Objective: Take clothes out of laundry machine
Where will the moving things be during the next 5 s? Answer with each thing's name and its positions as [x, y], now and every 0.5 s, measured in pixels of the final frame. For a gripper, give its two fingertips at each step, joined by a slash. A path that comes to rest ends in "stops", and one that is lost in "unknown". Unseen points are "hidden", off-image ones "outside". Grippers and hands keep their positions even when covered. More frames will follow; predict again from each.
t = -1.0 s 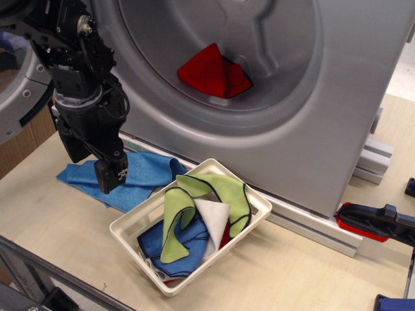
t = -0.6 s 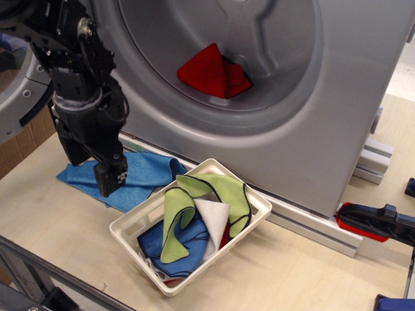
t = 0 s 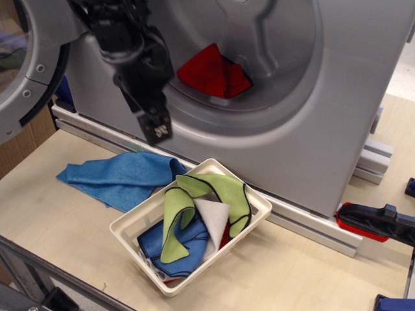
red cloth: [213, 73] [213, 73] [213, 73] [214, 77] [211, 76] [202, 81] [194, 87] [199, 150] [204, 213] [207, 220] [206, 218]
black robot gripper: [158, 142]/[134, 111] [193, 97]/[172, 67] [197, 75]/[179, 47] [208, 86]/[192, 64] [202, 82]/[195, 75] [189, 82]/[183, 84] [179, 84]/[172, 87] [187, 144]/[179, 146] [195, 205]/[185, 206] [200, 212]/[184, 204] [193, 203]/[174, 182]

